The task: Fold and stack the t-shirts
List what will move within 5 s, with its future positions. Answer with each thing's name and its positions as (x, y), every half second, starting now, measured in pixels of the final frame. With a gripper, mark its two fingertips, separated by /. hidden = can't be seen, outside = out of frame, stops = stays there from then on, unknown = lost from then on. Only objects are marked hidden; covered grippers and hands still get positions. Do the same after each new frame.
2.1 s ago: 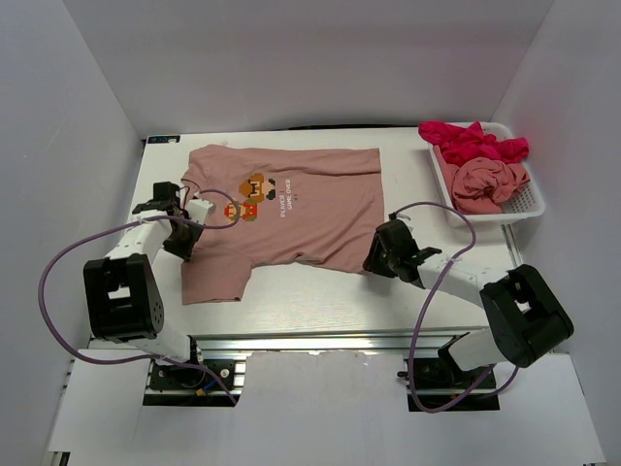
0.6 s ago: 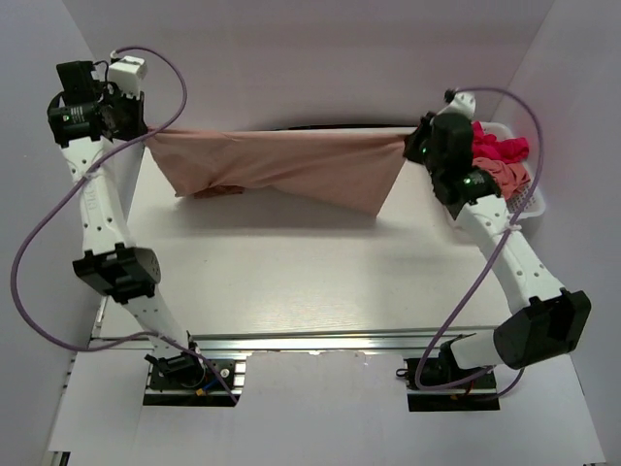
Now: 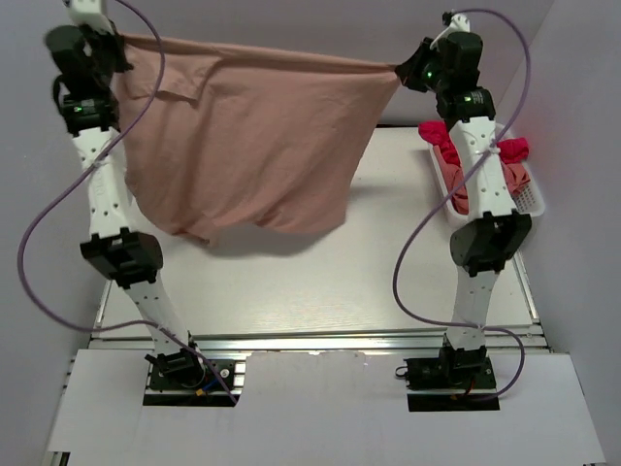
dusty pink printed t-shirt: (247, 136) (298, 119) (293, 63) (288, 116) (289, 101) (284, 89) (281, 100) (281, 94) (283, 96) (291, 132) (291, 133)
robot's left gripper: (118, 37)/(118, 37) (181, 65)/(181, 65) outside (116, 6)/(116, 6) (167, 52)/(167, 52) outside (121, 11)/(121, 11) (135, 15)/(135, 15) (123, 6)/(123, 6) (134, 42)/(134, 42) (165, 40)/(165, 40)
robot's right gripper: (401, 70)/(401, 70) (423, 75)/(423, 75) outside (467, 29)/(467, 29) (422, 71)/(422, 71) (464, 23)/(464, 23) (451, 57)/(451, 57) (437, 60)/(437, 60) (441, 53)/(441, 53) (449, 74)/(449, 74) (414, 73)/(414, 73)

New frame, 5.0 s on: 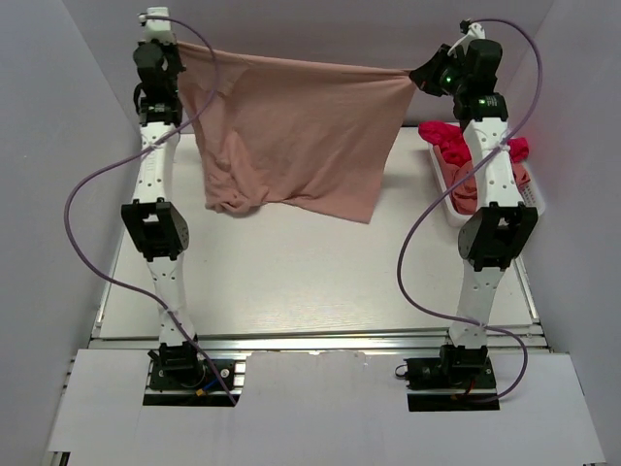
dusty pink printed t-shirt: (291, 133) (292, 110) (291, 121) (287, 145) (282, 88) (279, 110) (290, 137) (297, 139) (290, 163) (291, 186) (300, 207)
robot's left gripper: (165, 40)/(165, 40) outside (150, 81)/(150, 81) (143, 48)/(143, 48) (139, 27)/(139, 27) outside (101, 0)/(101, 0) (141, 11)/(141, 11) (109, 55)/(110, 55) (153, 227)/(185, 232) (147, 183)/(179, 185)
robot's right gripper: (414, 73)/(414, 73) (405, 91)/(405, 91) (413, 129)/(413, 129) (419, 75)/(419, 75) (416, 60)/(416, 60) (532, 29)/(532, 29) (471, 31)/(471, 31) (435, 39)/(435, 39) (454, 79)/(454, 79) (400, 220)/(410, 222) (412, 192)/(433, 199)

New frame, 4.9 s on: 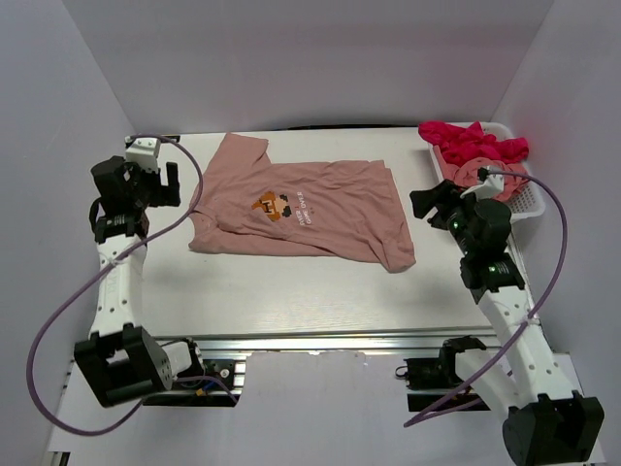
dusty pink printed t-shirt: (300, 207) (300, 207) (300, 207) (300, 207) (300, 207) (300, 207) (302, 206) (308, 204) (315, 202) stops
robot's left gripper: (143, 179)/(177, 183) (160, 183)/(189, 182) (176, 156)/(201, 154) (205, 144)/(229, 143) (205, 152)/(230, 151) (210, 169)/(234, 168) (209, 179)/(233, 177) (206, 177)/(231, 176) (206, 175)/(231, 175) (189, 153)/(219, 157) (212, 218)/(236, 222)
robot's right gripper: (412, 192)/(433, 198) (396, 183)/(415, 190) (374, 139)/(391, 144) (375, 155)/(389, 160) (375, 170)/(389, 175) (375, 157)/(383, 160) (381, 165)/(381, 165) (405, 154)/(405, 154) (393, 139)/(414, 145) (376, 132)/(400, 135) (379, 192)/(402, 195)

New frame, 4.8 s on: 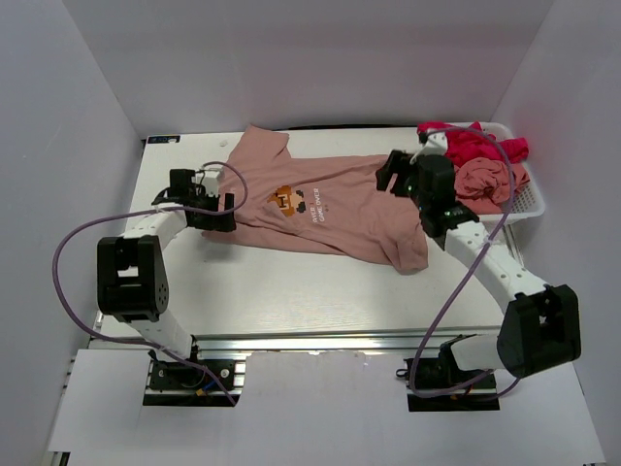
robot's left gripper: (210, 223)/(235, 226) (213, 206)/(237, 212) (221, 209)/(242, 214) (225, 205)/(240, 208) (228, 207)/(241, 210) (235, 214)/(235, 214) (234, 211)/(234, 211) (232, 208)/(232, 208) (228, 211)/(228, 211) (205, 198)/(205, 198) (194, 213)/(194, 213)
robot's right gripper: (379, 171)/(403, 174) (355, 210)/(378, 210) (356, 209)/(380, 210) (356, 212)/(380, 212) (359, 207)/(383, 208) (382, 223)/(406, 227) (393, 241)/(417, 246) (399, 248)/(405, 248) (404, 238)/(404, 238) (432, 235)/(432, 235) (437, 243)/(437, 243)

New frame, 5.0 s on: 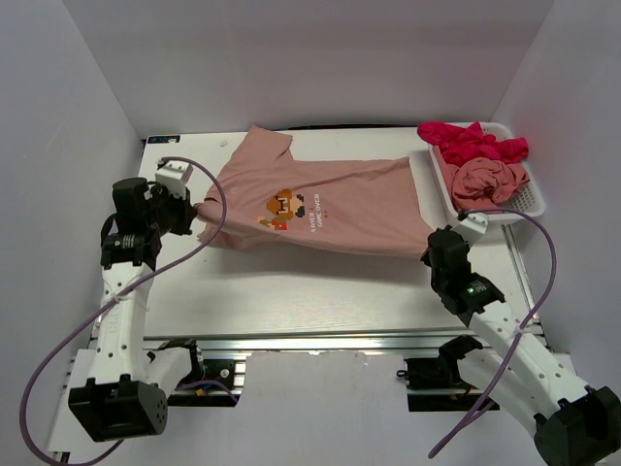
robot's left gripper: (195, 211)/(195, 211) (191, 226)/(191, 226) (203, 210)/(203, 210) (216, 187)/(216, 187) (208, 189)/(234, 194) (183, 192)/(215, 198) (210, 229)/(235, 238) (205, 243)/(227, 250) (199, 240)/(221, 246) (193, 225)/(217, 231) (199, 225)/(221, 228)
robot's right gripper: (437, 243)/(437, 243) (435, 239)/(435, 239) (430, 221)/(430, 221) (430, 209)/(430, 209) (415, 195)/(430, 202) (409, 189)/(430, 198) (397, 196)/(415, 201) (385, 200)/(401, 204) (379, 204)/(395, 207) (389, 234)/(407, 239) (397, 235)/(416, 242)

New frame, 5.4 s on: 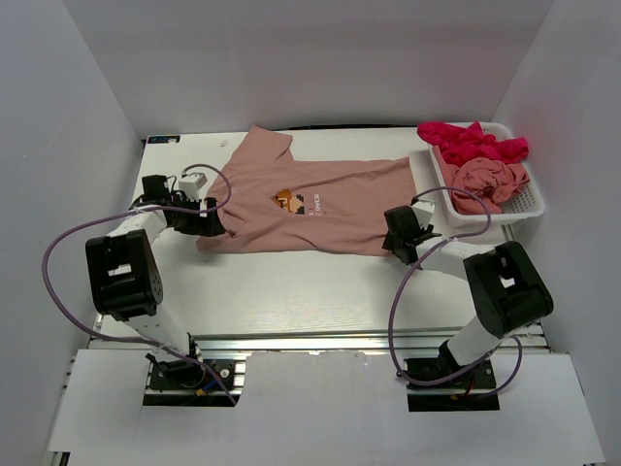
robot's left gripper: (202, 227)/(224, 230) (207, 233)/(226, 236) (212, 241)/(227, 244) (214, 243)/(221, 244) (214, 243)/(219, 244) (214, 243)/(214, 243) (205, 235)/(205, 235) (202, 242)/(202, 242) (198, 250)/(198, 250) (178, 236)/(205, 238) (178, 189)/(204, 190)
robot's right gripper: (394, 242)/(412, 248) (390, 235)/(407, 242) (391, 235)/(407, 241) (391, 234)/(407, 240) (391, 234)/(406, 240) (391, 233)/(405, 239) (391, 233)/(404, 238) (392, 233)/(404, 237) (389, 231)/(408, 239) (387, 202)/(412, 213) (395, 146)/(421, 154)

